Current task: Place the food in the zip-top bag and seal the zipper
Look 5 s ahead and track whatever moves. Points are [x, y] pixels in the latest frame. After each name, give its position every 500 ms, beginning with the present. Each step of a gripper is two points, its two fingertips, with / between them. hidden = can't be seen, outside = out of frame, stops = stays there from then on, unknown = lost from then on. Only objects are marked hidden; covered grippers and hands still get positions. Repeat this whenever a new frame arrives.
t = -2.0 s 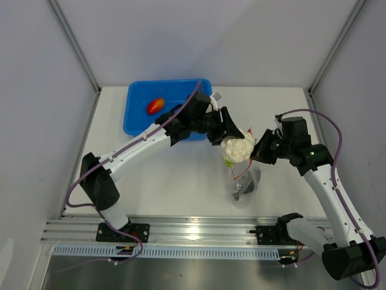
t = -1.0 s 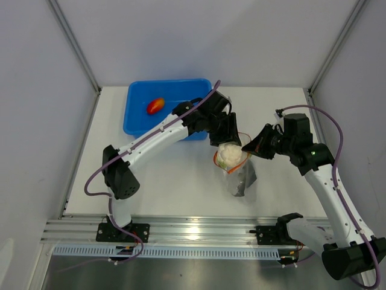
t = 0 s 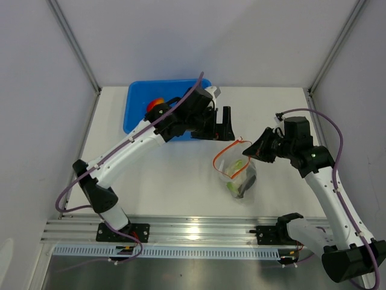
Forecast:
red mango: [156, 106] [156, 106] hidden [156, 106] [156, 105] [157, 104] [158, 103] [160, 101] [162, 101] [164, 103] [166, 102]
robot's left gripper: [211, 136]/[233, 138] [180, 130]/[201, 126] [160, 120]/[178, 110] [160, 113]/[170, 97] [155, 108]/[159, 90] [153, 108]/[154, 90] [155, 110]/[155, 92] [154, 108]/[155, 96] [156, 104]/[157, 96] [158, 106]/[159, 98] [159, 106]/[161, 99]

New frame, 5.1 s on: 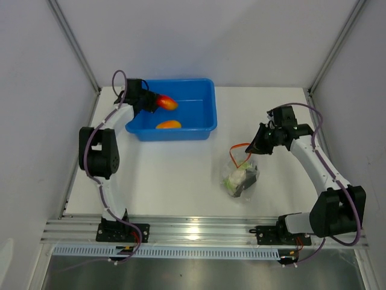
white cauliflower with green leaves: [236, 178] [237, 177] [239, 174] [243, 172] stops
red mango: [166, 102] [187, 102] [214, 121] [227, 141] [233, 161] [234, 162] [233, 162] [232, 161] stops
clear zip-top bag with orange zipper: [240, 172] [240, 170] [240, 166] [241, 164] stops
robot's left gripper: [159, 105]/[161, 97] [171, 101]/[175, 95] [208, 112]/[213, 110] [222, 137]/[227, 135] [228, 148]/[244, 145] [219, 140]/[237, 138] [184, 119]/[203, 112] [169, 111]/[187, 101] [163, 115]/[177, 102] [157, 114]/[167, 97] [161, 125]/[166, 108]

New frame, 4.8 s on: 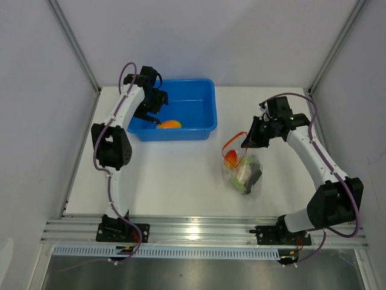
yellow-orange mango: [168, 126] [169, 126] [169, 127] [170, 126] [168, 115] [173, 107] [200, 107] [213, 117] [226, 127] [232, 145] [239, 163]
robot's left gripper: [160, 123]/[166, 106] [165, 131]/[170, 114] [167, 137]/[171, 123] [169, 134]/[172, 124] [166, 121]/[168, 110] [172, 116]/[176, 104] [202, 110]/[209, 99] [211, 107]/[221, 101] [224, 130]/[235, 129] [236, 153]/[246, 153] [237, 167]/[249, 166]
robot's right gripper: [242, 146]/[242, 146] [244, 147]/[244, 147] [247, 149]/[247, 149] [249, 149]/[249, 149] [247, 145]/[247, 145] [247, 142]/[247, 142] [252, 147]/[252, 147] [254, 150]/[254, 150] [255, 151]/[255, 151] [254, 154]/[254, 154] [252, 157]/[252, 157]

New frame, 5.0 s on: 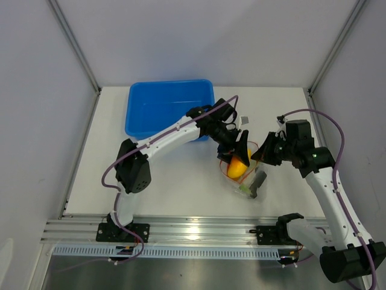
white cauliflower with green leaves: [247, 176] [247, 176] [247, 176] [247, 177] [247, 177] [247, 178] [248, 178] [243, 177] [235, 175] [226, 174] [227, 173]
red mango: [232, 166] [231, 166] [231, 166] [231, 166] [231, 167] [231, 168] [231, 168] [230, 170] [227, 172] [225, 174] [227, 180]
yellow-orange mango: [239, 164] [239, 162] [240, 161] [244, 166] [245, 167] [245, 168] [245, 168] [244, 169] [241, 171] stops
clear zip-top bag with orange zipper: [244, 170] [243, 171] [243, 171] [243, 171] [243, 171] [243, 171] [243, 171] [241, 170] [237, 169] [232, 168] [234, 166]
gray toy fish: [258, 184] [258, 184] [258, 184] [258, 185] [258, 185] [259, 185] [259, 185] [252, 187] [238, 189] [224, 192] [226, 190]
robot's left gripper: [237, 167]/[249, 166] [237, 165]/[249, 163] [235, 163]/[250, 160] [227, 158]/[245, 157] [208, 142]/[227, 140] [203, 157]/[222, 155] [216, 162]/[221, 161] [224, 162]/[224, 162] [230, 151]/[230, 151] [228, 153]/[228, 153] [231, 151]/[231, 151]

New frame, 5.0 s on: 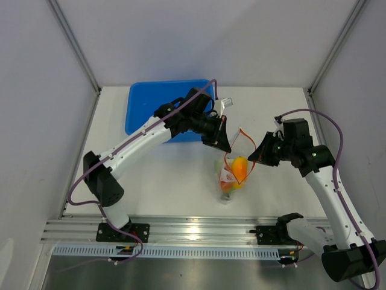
red mango: [227, 180] [228, 184] [228, 186] [226, 186] [226, 186] [226, 187] [227, 187] [225, 188] [226, 191] [221, 192] [216, 193]
yellow-orange mango: [239, 172] [238, 174] [238, 175] [236, 174] [234, 174] [233, 174] [232, 174] [233, 176] [234, 177] [229, 178] [225, 179]
clear zip-top bag with orange zipper: [234, 166] [234, 169] [233, 170] [232, 170] [231, 170] [230, 171] [229, 172] [229, 173] [229, 176] [223, 178] [220, 178]
gray toy fish: [226, 190] [228, 193] [230, 194] [231, 194] [233, 193] [234, 192] [236, 192] [236, 192] [239, 193] [236, 194] [234, 196]
robot's left gripper: [231, 151]/[231, 151] [235, 154]/[236, 155] [231, 157]/[240, 159] [217, 148]/[233, 154] [214, 158]/[232, 162] [222, 160]/[239, 165] [226, 159]/[245, 165] [224, 161]/[241, 167] [232, 165]/[232, 165] [220, 171]/[220, 171] [219, 170]/[219, 170]
robot's right gripper: [249, 158]/[249, 158] [248, 159]/[248, 159] [247, 158]/[247, 158] [246, 158]/[246, 158] [244, 155]/[244, 155] [242, 153]/[242, 153] [238, 152]/[238, 152] [240, 154]/[240, 154] [239, 151]/[243, 156] [245, 140]/[256, 147] [237, 141]/[244, 142]

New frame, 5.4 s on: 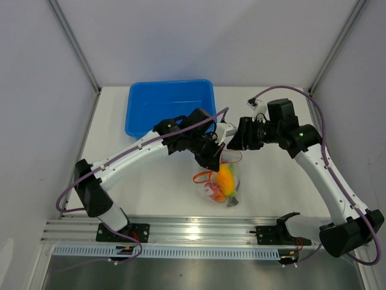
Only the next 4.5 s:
white cauliflower with green leaves: [226, 179] [226, 179] [226, 179] [228, 179] [232, 179] [235, 179] [238, 178] [237, 178] [232, 180] [226, 182]
red mango: [215, 193] [215, 192] [215, 192] [215, 190] [214, 187] [216, 186] [217, 185] [217, 187] [212, 192] [205, 195]
yellow-orange mango: [225, 179] [225, 179] [225, 178] [225, 179] [226, 181] [228, 180] [230, 181] [229, 180] [224, 183] [219, 186]
clear zip-top bag with orange zipper: [220, 179] [219, 178] [219, 178] [221, 177] [222, 177] [225, 177] [229, 178] [228, 178] [222, 181] [215, 182]
gray toy fish: [233, 196] [232, 196] [233, 196] [234, 195] [235, 195] [237, 196] [239, 196] [242, 193] [234, 196] [222, 202]
robot's left gripper: [218, 170]/[218, 170] [218, 169]/[218, 169] [218, 168]/[218, 168] [217, 162]/[224, 169] [218, 157]/[232, 167] [222, 157]/[238, 165] [225, 160]/[240, 168] [230, 164]/[230, 164] [222, 165]/[222, 165] [215, 173]/[215, 173]
robot's right gripper: [228, 146]/[235, 146] [226, 151]/[233, 150] [227, 152]/[232, 151] [230, 151]/[230, 151] [231, 148]/[231, 148] [238, 150]/[238, 150] [239, 151]/[239, 151] [233, 144]/[245, 153] [243, 137]/[256, 144] [234, 143]/[241, 144]

